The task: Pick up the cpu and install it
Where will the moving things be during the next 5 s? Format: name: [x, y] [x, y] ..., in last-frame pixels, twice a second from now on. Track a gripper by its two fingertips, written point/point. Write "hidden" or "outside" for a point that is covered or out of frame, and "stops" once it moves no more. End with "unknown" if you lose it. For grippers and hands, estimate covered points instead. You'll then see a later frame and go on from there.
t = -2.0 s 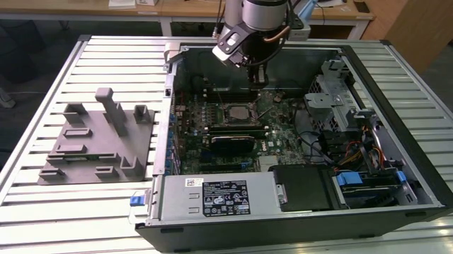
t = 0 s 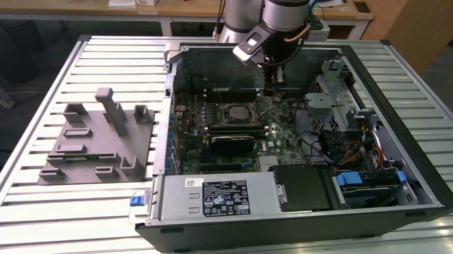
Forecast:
gripper: [268, 95]/[268, 95] [271, 95]/[271, 95] [274, 95]/[274, 95] [277, 95]/[277, 95] [278, 96]/[278, 96] [278, 99]/[277, 99] [277, 100]/[277, 100] [277, 101]/[277, 101] [277, 101]/[277, 101] [275, 101]/[275, 101] [273, 101]/[272, 101]

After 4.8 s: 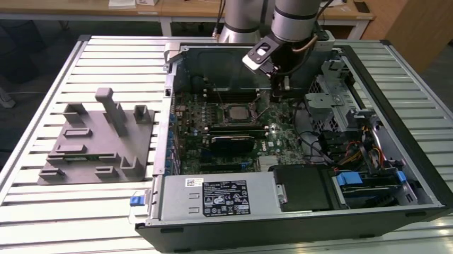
metal CPU socket locking lever: [263, 112] [261, 112] [259, 111] [257, 111] stops
gripper: [274, 101]/[274, 101] [270, 101]/[270, 101] [266, 101]/[266, 101] [263, 101]/[263, 101] [260, 101]/[260, 101] [260, 101]/[260, 101] [260, 101]/[260, 101] [259, 101]/[258, 101] [258, 101]/[258, 101] [257, 102]/[256, 102] [255, 103]/[255, 103]

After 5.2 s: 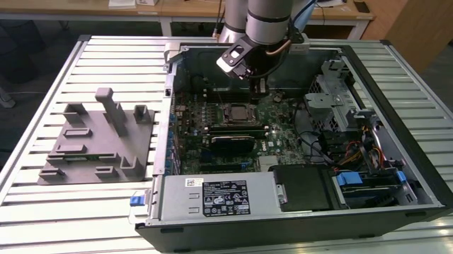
gripper: [253, 103]/[253, 103] [250, 104]/[250, 104] [248, 106]/[248, 105] [246, 106]/[246, 106] [243, 107]/[243, 107] stops

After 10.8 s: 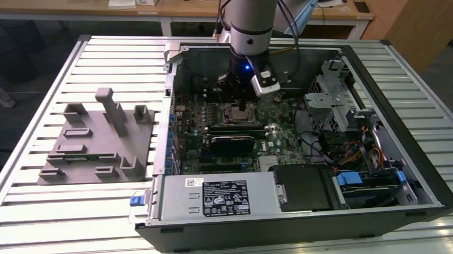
gripper: [242, 109]/[242, 109] [242, 109]/[242, 109] [242, 110]/[242, 110] [242, 111]/[242, 111] [240, 111]/[240, 111] [237, 112]/[237, 112] [234, 113]/[234, 113] [231, 113]/[231, 113] [229, 114]/[229, 114] stops

